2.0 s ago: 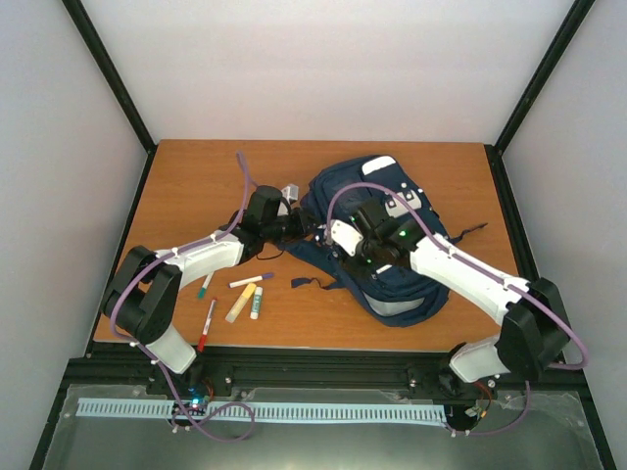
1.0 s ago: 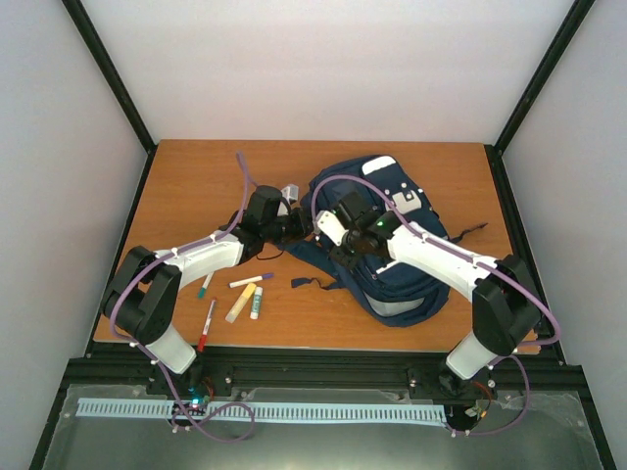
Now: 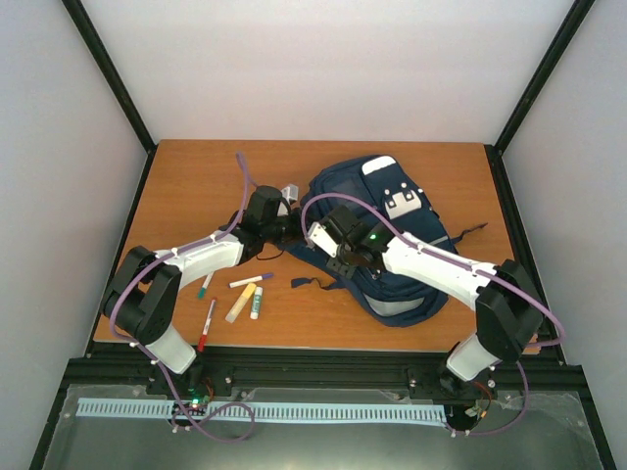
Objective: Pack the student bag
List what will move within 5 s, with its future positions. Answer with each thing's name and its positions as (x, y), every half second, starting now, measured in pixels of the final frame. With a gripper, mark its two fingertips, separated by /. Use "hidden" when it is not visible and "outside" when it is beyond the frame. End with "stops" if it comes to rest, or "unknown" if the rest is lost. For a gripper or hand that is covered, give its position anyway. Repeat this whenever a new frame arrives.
navy blue backpack: (377, 239) (377, 239) (377, 239) (377, 239) (376, 239) (375, 239) (376, 240) (377, 241) (374, 242) (381, 246) (387, 250)
robot's left gripper: (318, 222)/(319, 221) (317, 223)/(317, 223) (316, 222)/(316, 222) (316, 221)/(316, 221) (314, 221)/(314, 221) (314, 221)/(314, 221) (317, 221)/(317, 220) (317, 219)/(318, 219) (318, 219)/(318, 219) (339, 228)/(339, 228) (352, 224)/(352, 224)
robot's right gripper: (333, 260)/(338, 251) (334, 256)/(334, 256) (352, 279)/(352, 279) (327, 257)/(332, 249) (327, 255)/(332, 246) (327, 255)/(332, 247) (334, 257)/(335, 257) (338, 262)/(342, 255) (333, 255)/(339, 245) (379, 234)/(391, 221) (391, 240)/(405, 229)

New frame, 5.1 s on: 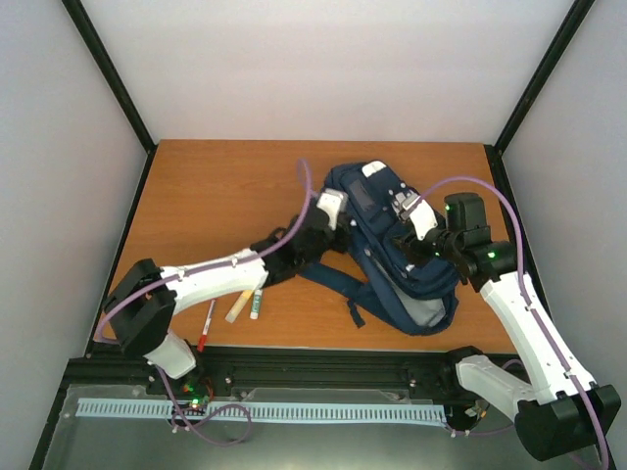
robot's left gripper: (349, 217)/(349, 217) (352, 209)/(352, 209) (353, 212)/(353, 212) (354, 214)/(354, 214) (353, 215)/(353, 215) (341, 208)/(341, 208) (335, 204)/(335, 204) (345, 208)/(345, 208) (346, 211)/(347, 211) (345, 214)/(346, 214) (348, 220)/(348, 220)
robot's right gripper: (392, 240)/(405, 229) (383, 256)/(390, 248) (375, 260)/(380, 252) (362, 254)/(368, 245) (364, 252)/(369, 246) (375, 260)/(379, 255) (372, 264)/(378, 254) (352, 245)/(359, 235) (348, 237)/(354, 230) (341, 232)/(349, 223) (350, 244)/(357, 227)

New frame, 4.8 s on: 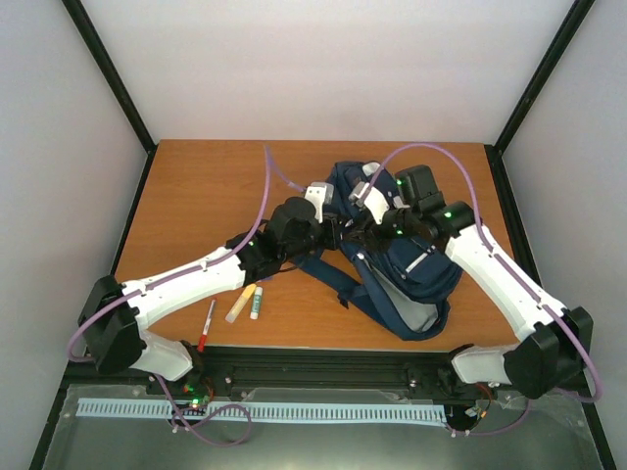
navy blue backpack: (389, 251) (388, 254) (388, 254) (388, 252) (388, 248) (384, 246) (374, 243) stops
robot's left gripper: (346, 218)/(346, 218) (347, 223)/(347, 223) (349, 222)/(349, 222) (352, 218)/(352, 218) (352, 213)/(353, 213) (348, 209)/(349, 209) (315, 207)/(337, 213) (321, 234)/(335, 240) (317, 223)/(331, 227) (307, 213)/(329, 218) (328, 210)/(329, 211)
robot's right gripper: (346, 238)/(355, 224) (356, 258)/(360, 240) (362, 258)/(364, 242) (360, 245)/(360, 244) (351, 230)/(351, 229) (343, 223)/(343, 223) (334, 211)/(335, 211) (334, 210)/(334, 210) (333, 211)/(333, 211) (333, 212)/(333, 211) (336, 213)/(338, 210)

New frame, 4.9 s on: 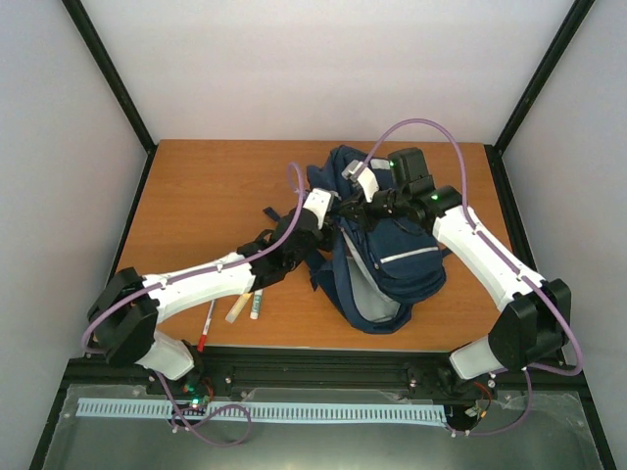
robot's left gripper: (329, 210)/(329, 210) (333, 218)/(333, 218) (339, 223)/(340, 223) (341, 223)/(342, 223) (341, 223)/(341, 223) (338, 219)/(338, 220) (326, 220)/(326, 220) (324, 218)/(324, 218) (289, 224)/(306, 217) (275, 227)/(292, 216) (303, 218)/(306, 215)
robot's right gripper: (335, 211)/(336, 211) (351, 210)/(357, 200) (342, 244)/(344, 226) (336, 255)/(337, 230) (344, 251)/(347, 233) (355, 242)/(356, 237) (355, 237)/(355, 236) (342, 237)/(342, 236) (321, 242)/(321, 241) (313, 243)/(313, 242) (311, 242)/(311, 242)

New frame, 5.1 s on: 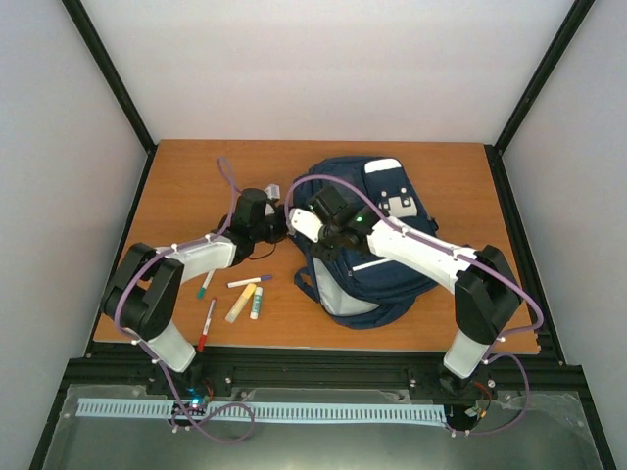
navy blue backpack: (363, 241) (363, 243) (362, 243) (359, 242) (352, 238) (335, 223) (325, 211) (325, 211) (327, 214) stops
robot's left gripper: (305, 217)/(306, 217) (300, 221)/(311, 212) (308, 224)/(309, 223) (304, 224)/(305, 223) (288, 213)/(289, 212) (263, 204)/(263, 203) (250, 197)/(261, 183) (296, 242)/(311, 229) (313, 265)/(325, 253) (319, 268)/(319, 268) (317, 266)/(317, 265)
robot's right gripper: (311, 243)/(311, 243) (311, 247)/(311, 247) (309, 252)/(310, 252) (315, 258)/(316, 258) (320, 272)/(321, 272) (335, 275)/(335, 275) (350, 267)/(350, 267) (345, 264)/(345, 264) (344, 276)/(345, 275) (350, 284)/(351, 283) (370, 274)/(370, 274)

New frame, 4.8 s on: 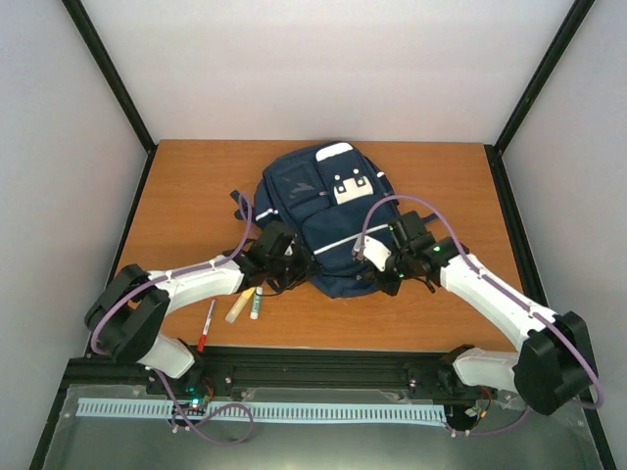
navy blue backpack: (327, 217) (328, 217) (328, 217) (328, 218) (334, 216) (339, 219) stops
robot's left gripper: (316, 270)/(316, 270) (312, 265)/(312, 264) (308, 264)/(308, 264) (302, 267)/(303, 267) (283, 258)/(284, 257) (303, 231)/(320, 236) (343, 259)/(353, 275) (366, 271)/(369, 277) (366, 266)/(366, 266) (356, 268)/(356, 268) (356, 269)/(356, 269)
robot's right gripper: (366, 278)/(366, 277) (380, 280)/(380, 279) (391, 274)/(391, 274) (411, 255)/(411, 255) (404, 260)/(404, 259) (388, 276)/(388, 275) (387, 277)/(387, 276) (388, 276)/(388, 276) (398, 271)/(398, 271) (404, 251)/(404, 251) (404, 249)/(405, 248)

